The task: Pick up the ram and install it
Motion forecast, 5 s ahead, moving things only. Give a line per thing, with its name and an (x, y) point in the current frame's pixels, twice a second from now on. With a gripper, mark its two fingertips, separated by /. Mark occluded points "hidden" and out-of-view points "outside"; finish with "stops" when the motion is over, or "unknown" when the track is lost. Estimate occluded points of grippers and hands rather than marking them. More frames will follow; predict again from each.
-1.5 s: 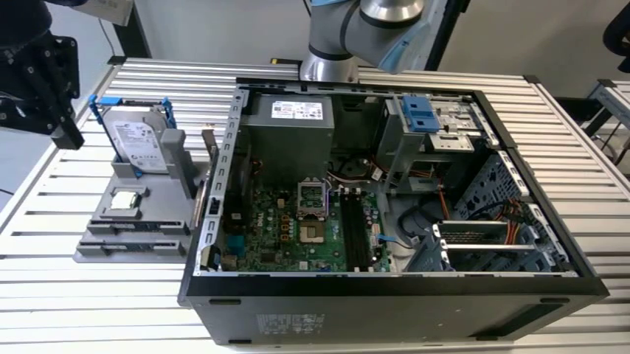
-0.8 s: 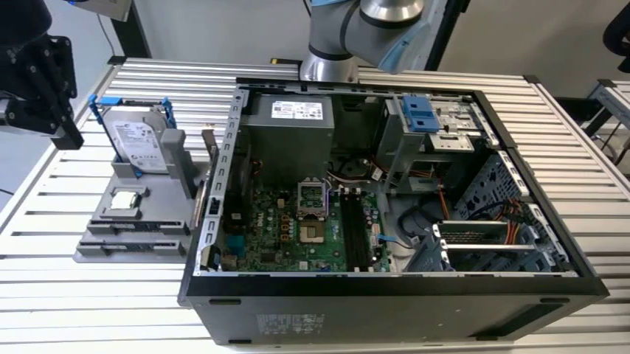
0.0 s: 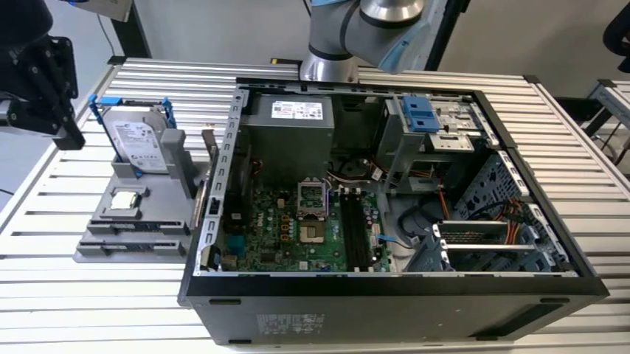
gripper: (74, 144)/(74, 144) (77, 143)/(77, 143) (78, 143)/(78, 143) (78, 144)/(78, 144) (78, 144)/(78, 144) (78, 144)/(78, 144) (79, 141)/(77, 146) (85, 109)/(59, 167) stops

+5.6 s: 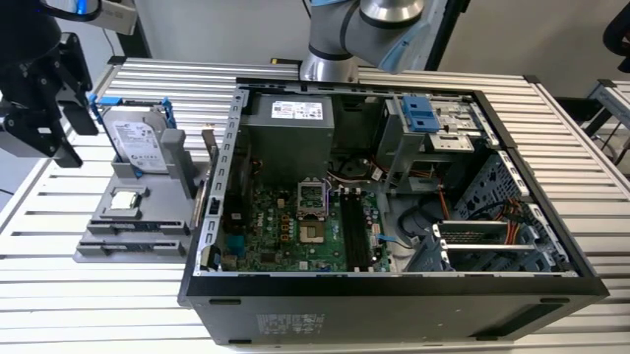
gripper: (90, 113)/(61, 171) (94, 116)/(61, 174) (96, 120)/(65, 178) (100, 126)/(70, 183) (104, 132)/(75, 189) (105, 135)/(78, 192) (109, 143)/(83, 199) (111, 146)/(85, 202) (113, 149)/(88, 205) (115, 153)/(90, 209) (116, 157)/(92, 213)

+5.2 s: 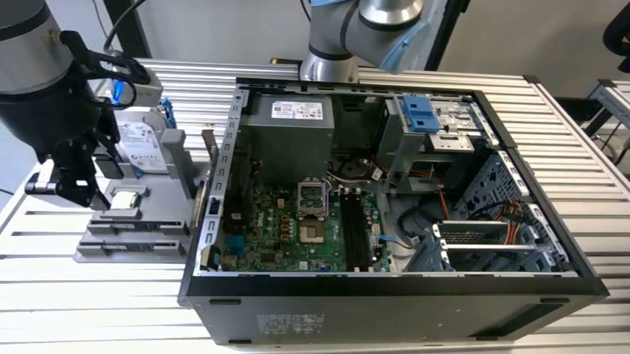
gripper: (116, 159)/(92, 215) (116, 164)/(92, 221) (117, 167)/(93, 223) (118, 169)/(95, 226) (119, 172)/(97, 228) (121, 174)/(98, 230) (122, 176)/(100, 232) (123, 179)/(102, 234) (125, 182)/(104, 237) (127, 185)/(106, 240) (128, 188)/(108, 243)

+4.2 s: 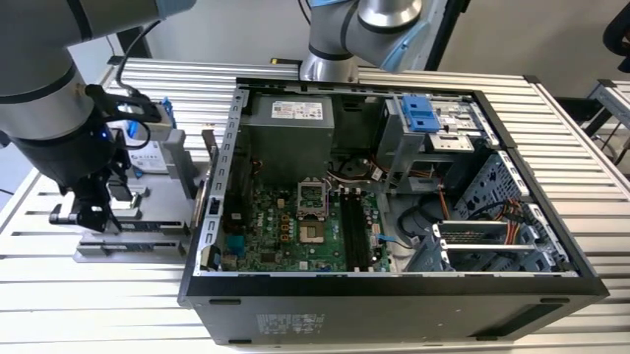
gripper: (126, 183)/(104, 238) (127, 186)/(107, 241) (128, 190)/(108, 245) (129, 193)/(109, 248) (130, 198)/(110, 253) (129, 203)/(109, 259) (130, 207)/(110, 262) (132, 210)/(112, 265) (134, 213)/(114, 268) stops

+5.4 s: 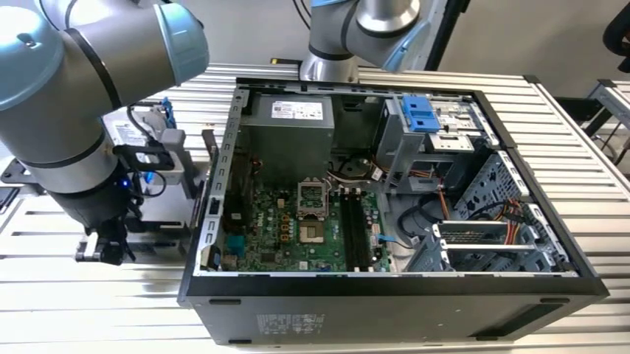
gripper: (138, 217)/(120, 270) (138, 220)/(120, 273) (138, 221)/(120, 274) (138, 222)/(119, 276) (138, 220)/(120, 274) (138, 222)/(121, 272) (132, 249)/(132, 249) stops

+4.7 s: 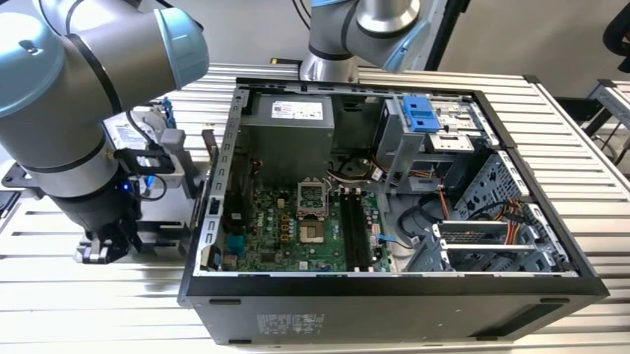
RAM stick: (129, 247) (128, 245) (127, 243) (125, 239) (123, 235) (121, 233) (119, 230) (117, 227) (116, 225) (114, 220) (111, 216)
gripper: (133, 249)/(133, 249) (132, 249)/(132, 249) (131, 246)/(131, 246) (128, 242)/(128, 242) (125, 238)/(125, 238) (123, 234)/(123, 234) (121, 232)/(121, 232) (120, 230)/(120, 230) (117, 227)/(117, 227) (115, 223)/(115, 223) (112, 218)/(112, 218)

